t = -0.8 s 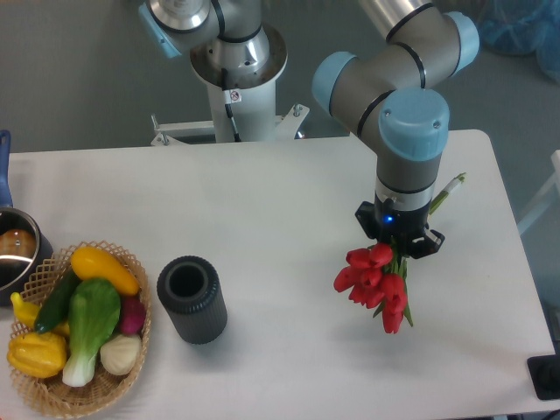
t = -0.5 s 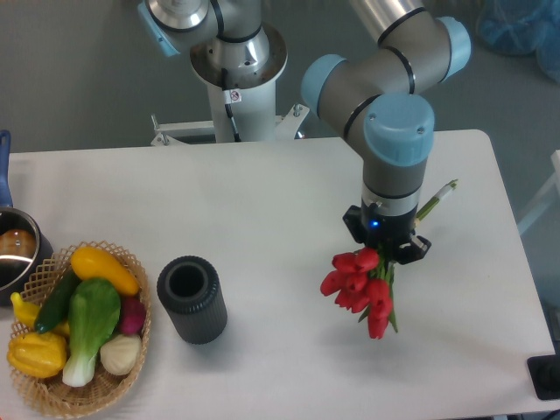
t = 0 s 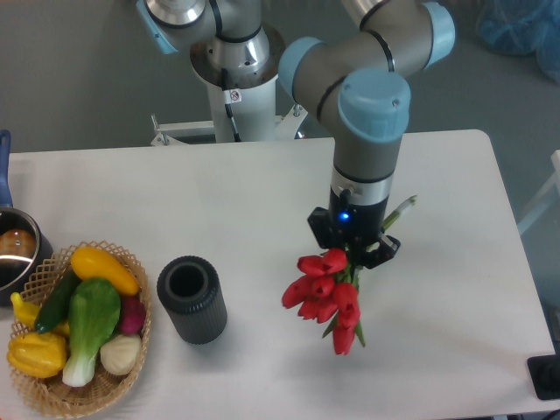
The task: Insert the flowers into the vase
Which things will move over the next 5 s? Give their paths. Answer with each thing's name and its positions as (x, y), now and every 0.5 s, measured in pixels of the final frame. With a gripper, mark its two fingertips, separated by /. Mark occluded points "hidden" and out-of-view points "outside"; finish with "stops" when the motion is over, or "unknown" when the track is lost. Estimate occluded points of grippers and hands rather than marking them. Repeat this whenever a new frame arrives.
red tulip bouquet: (336, 286) (284, 295) (253, 292) (254, 272) (255, 252) (223, 224) (207, 216) (211, 236) (200, 268) (185, 297) (181, 293)
gripper: (346, 269)/(346, 269) (300, 277)/(300, 277) (266, 286)/(266, 286) (279, 280)/(279, 280) (265, 257)/(264, 257) (217, 226)/(210, 219) (202, 225)/(197, 218) (210, 245)/(204, 239) (201, 269)/(196, 262) (188, 300)/(183, 294) (201, 302)/(179, 275)

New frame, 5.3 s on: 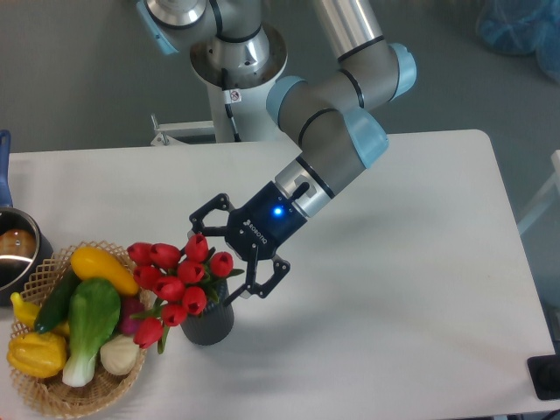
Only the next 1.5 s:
gripper: (224, 301)/(183, 256) (256, 278)/(210, 237) (341, 258)/(284, 231) (426, 240)/(368, 231)

